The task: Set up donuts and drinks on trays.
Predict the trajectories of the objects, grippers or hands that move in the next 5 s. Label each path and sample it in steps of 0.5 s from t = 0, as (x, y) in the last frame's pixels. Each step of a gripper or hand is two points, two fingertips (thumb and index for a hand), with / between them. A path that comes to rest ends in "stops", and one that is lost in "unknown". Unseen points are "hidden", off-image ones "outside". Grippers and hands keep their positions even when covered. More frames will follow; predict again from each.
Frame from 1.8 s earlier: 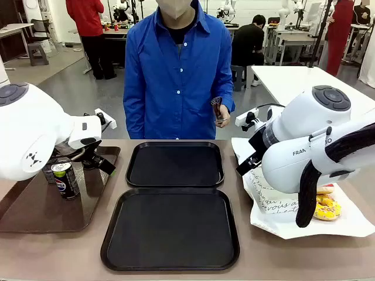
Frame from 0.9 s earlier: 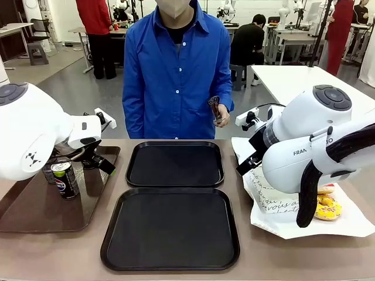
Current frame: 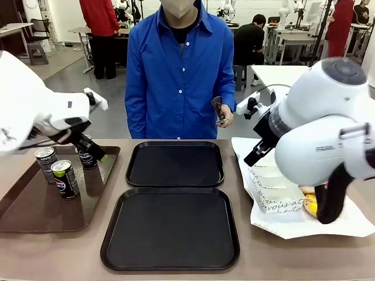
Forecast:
metal tongs: (219, 109) (220, 112) (220, 114) (223, 117) (257, 124) (300, 132) (325, 137) (318, 129) (288, 124) (258, 122) (241, 113)
chocolate frosted donut: hidden (296, 160) (296, 160) (296, 160) (296, 160) (296, 160) (296, 160) (299, 142) (290, 122) (273, 113) (239, 103)
white paper donut holder: (267, 165) (267, 165) (267, 165) (267, 165) (267, 165) (267, 165) (267, 165) (267, 165) (267, 165) (267, 165) (212, 144)
hand on the left: outside outside outside outside outside outside outside (160, 133)/(157, 138) (207, 133)/(208, 140) (249, 155)/(253, 163) (198, 138)/(199, 148)
hand on the right: (223, 114)/(218, 122) (224, 115)/(220, 123) (225, 117)/(221, 125) (226, 115)/(229, 127) (260, 119)/(264, 132) (301, 126)/(306, 137) (326, 130)/(332, 141) (318, 122)/(325, 132) (283, 122)/(289, 129) (249, 125)/(254, 130) (241, 113)/(242, 124)
robot's left gripper: (103, 159)/(83, 146) (58, 161)/(44, 147) (63, 158)/(48, 151) (14, 119)/(15, 145) outside outside outside outside outside outside (35, 142)/outside
robot's right gripper: (268, 144)/(249, 161) (298, 135)/(276, 156) (294, 140)/(271, 155) (347, 155)/(344, 144) outside outside outside stops

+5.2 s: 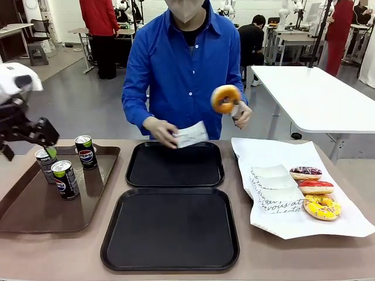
metal tongs: (234, 109) (200, 118) (199, 121) (215, 111) (218, 111) (213, 110) (208, 109) (216, 110) (257, 118) (314, 133) (317, 150)
chocolate frosted donut: (226, 99) (171, 118) (171, 132) (189, 184) (211, 234) (209, 237) stops
white paper donut holder: (190, 135) (168, 139) (173, 139) (191, 194) (211, 242) stops
black and green Pepsi can: (66, 180) (66, 180) (66, 180) (66, 180) (66, 180) (66, 180) (66, 180) (66, 180) (65, 178) (60, 172) (33, 152)
hand on the left: (177, 131)/(178, 142) (160, 125)/(159, 138) (162, 125)/(162, 137) (174, 175)/(177, 191) (189, 201)/(190, 216) (167, 163)/(164, 174) (134, 142)/(131, 148) outside outside outside (147, 140)/(144, 146)
hand on the right: (237, 109)/(237, 121) (209, 113)/(206, 122) (207, 116)/(210, 126) (211, 109)/(213, 122) (214, 107)/(214, 118) (209, 108)/(210, 119) (203, 109)/(207, 119) (213, 109)/(217, 118) (253, 114)/(259, 121) (308, 130)/(326, 136) (312, 143)/(327, 150)
robot's left gripper: (52, 155)/(14, 158) (70, 156)/(36, 158) (73, 155)/(40, 158) (74, 156)/(41, 158) (74, 167)/(43, 164) (76, 166)/(46, 166) (79, 172)/(48, 173) (77, 174)/(51, 175) (71, 175)/(58, 176) (69, 165)/(48, 166) (39, 140)/(13, 143)

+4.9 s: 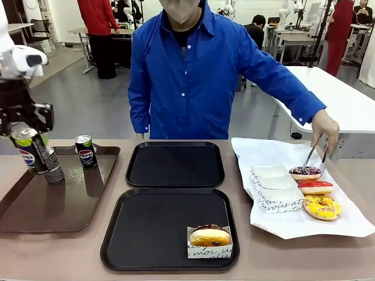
metal tongs: (318, 152) (312, 141) (287, 124) (272, 118) (258, 115) (229, 113) (209, 115) (204, 113) (222, 109) (224, 108) (221, 107)
purple frosted donut: (305, 174) (307, 156) (291, 128) (278, 118) (257, 111) (214, 109) (182, 120) hidden (199, 153) (200, 158) (202, 164)
white paper donut holder: (271, 176) (271, 176) (271, 176) (271, 176) (260, 164) hidden hidden (177, 136) (195, 156) (201, 165) (202, 170)
black and green Pepsi can: (33, 151) (32, 153) (74, 176) (118, 201) (143, 207) (150, 207) stops
hand on the left: (144, 145)/(141, 150) (156, 122)/(155, 130) (219, 143)/(221, 151) (251, 162)/(252, 173) (246, 152)/(248, 166) outside outside outside (184, 150)/(189, 160) (165, 147)/(166, 155) (141, 143)/(139, 149)
hand on the right: (313, 145)/(329, 153) (307, 138)/(319, 140) (280, 122)/(289, 124) (266, 114)/(273, 119) (254, 109)/(259, 118) (231, 108)/(234, 119) (213, 111)/(214, 119) (209, 111)/(214, 121) (219, 107)/(221, 117) (219, 106)/(220, 117) (216, 106)/(218, 117)
robot's left gripper: (43, 143)/(17, 145) (43, 146)/(18, 148) (77, 163)/(54, 162) (129, 201)/(108, 195) (160, 207)/(141, 200) (163, 206)/(145, 199) (165, 206)/(142, 196) (165, 205)/(136, 191) (146, 199)/(114, 185) (149, 197)/(117, 183) (113, 126)/(79, 128)

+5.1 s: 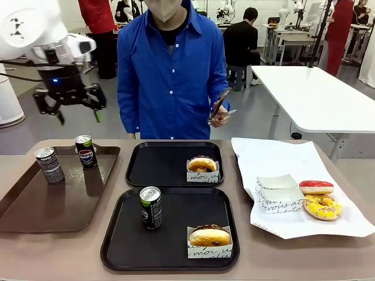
metal tongs: (220, 107) (229, 110) (237, 112) (267, 122) (329, 143) (339, 149) (335, 151) (301, 131) (272, 121) (258, 116) (247, 110)
red frosted donut: (316, 187) (316, 187) (316, 187) (316, 187) (316, 187) (313, 183) (308, 177) (298, 140) (279, 116) (260, 105) (243, 97)
white paper donut holder: (276, 187) (276, 187) (276, 187) (276, 187) (276, 187) (276, 187) (276, 187) (276, 187) (276, 187) (230, 160) (173, 126)
hand on the left: (136, 142)/(133, 148) outside outside outside outside outside (152, 135)/(148, 139) (194, 124)/(195, 127) (251, 164)/(248, 172) (218, 148)/(217, 159) (161, 116)/(163, 127)
hand on the right: (216, 106)/(217, 117) (225, 107)/(228, 117) (235, 108)/(239, 117) (266, 116)/(272, 124) (329, 132)/(340, 143) (339, 138)/(349, 149) (334, 140)/(345, 152) (297, 126)/(306, 129) (266, 120)/(272, 125) (254, 115)/(256, 124) (246, 111)/(245, 122)
robot's left gripper: (101, 121)/(67, 124) (61, 132)/(26, 137) (49, 137)/(14, 145) (51, 138)/(16, 145) (49, 143)/(20, 142) (54, 144)/(26, 142) (56, 152)/(29, 152) (60, 158)/(33, 158) (63, 162)/(36, 162) (55, 164)/(47, 164) (54, 164)/(47, 164)

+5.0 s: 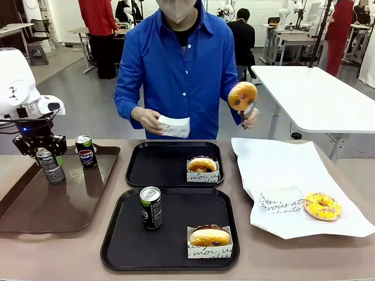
metal tongs: (247, 110) (219, 109) (200, 111) (208, 110) (224, 104) (227, 105) (231, 106) (223, 104) (215, 102) (222, 103) (233, 104)
red frosted donut: (243, 97) (198, 101) (169, 114) (171, 119) (181, 130) (192, 163) (203, 195) (205, 202) stops
white paper donut holder: (173, 126) (169, 127) (168, 128) (172, 127) (181, 138) (191, 170) (201, 202) (203, 208) stops
black and silver Pepsi can: (51, 166) (32, 167) (19, 169) (46, 166) (70, 165) (39, 168) (8, 170) (1, 172) (1, 173) (6, 170) (17, 166)
hand on the left: (161, 116)/(163, 127) (158, 115)/(159, 126) (156, 115)/(157, 125) (159, 116)/(160, 125) (162, 118)/(164, 126) (161, 121)/(161, 128) (159, 124)/(158, 131) (147, 133)/(145, 139) (137, 141)/(133, 146) (149, 128)/(147, 135) (198, 128)/(198, 136)
hand on the right: (246, 111)/(245, 122) (223, 107)/(221, 116) (206, 107)/(204, 115) (211, 109)/(209, 117) (221, 108)/(219, 117) (223, 106)/(222, 116) (226, 105)/(225, 115) (218, 102)/(219, 113) (209, 100)/(212, 112) (216, 101)/(217, 114) (226, 102)/(225, 115)
robot's left gripper: (54, 164)/(47, 164) (48, 165)/(29, 165) (27, 165)/(5, 165) (54, 158)/(34, 158) (104, 165)/(86, 164) (31, 162)/(11, 160) outside outside outside (1, 165)/outside (27, 162)/(10, 157)

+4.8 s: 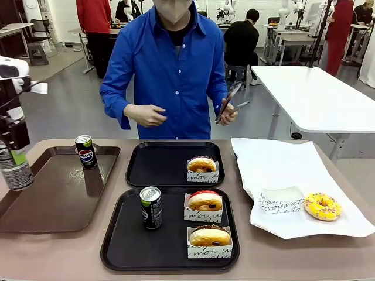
metal tongs: (231, 104) (237, 104) (252, 117) (267, 130) (276, 137) (282, 144) (249, 122) (205, 96) (219, 90) (231, 86) (231, 84)
yellow sprinkled donut: (322, 207) (322, 207) (322, 207) (322, 207) (311, 190) (296, 169) (234, 127) (177, 100) (184, 121) (195, 139) (200, 149)
white paper donut holder: (281, 200) (281, 200) (239, 175) (197, 151) (179, 138) (168, 127) (168, 119) (175, 112) (185, 128) (195, 146) (200, 154)
black and silver Pepsi can: (13, 166) (22, 165) (51, 161) (80, 156) (93, 153) (102, 151) (116, 147) (137, 145) (142, 147) (104, 144) (43, 136)
hand on the left: (165, 110)/(166, 119) (247, 155)/(247, 163) (213, 146)/(214, 156) (179, 138)/(181, 148) (166, 128)/(167, 139) (157, 118)/(157, 129) (157, 110)/(159, 120) (162, 103)/(166, 112) (172, 120)/(176, 127) (171, 130)/(173, 136) (159, 125)/(158, 130)
hand on the right: (224, 101)/(223, 115) (230, 102)/(229, 114) (242, 111)/(246, 123) (254, 120)/(264, 131) (263, 128)/(275, 137) (272, 136)/(284, 143) (248, 118)/(253, 125) (212, 94)/(210, 102) (217, 94)/(217, 102) (223, 94)/(224, 101) (221, 94)/(223, 101)
robot's left gripper: (20, 163)/(2, 158) (29, 164)/(15, 157) (47, 161)/(36, 153) (87, 155)/(77, 149) (89, 156)/(78, 150) (98, 154)/(88, 149) (121, 146)/(110, 140) (144, 144)/(133, 139) (152, 150)/(141, 145) (98, 134)/(89, 130) (47, 136)/(39, 131)

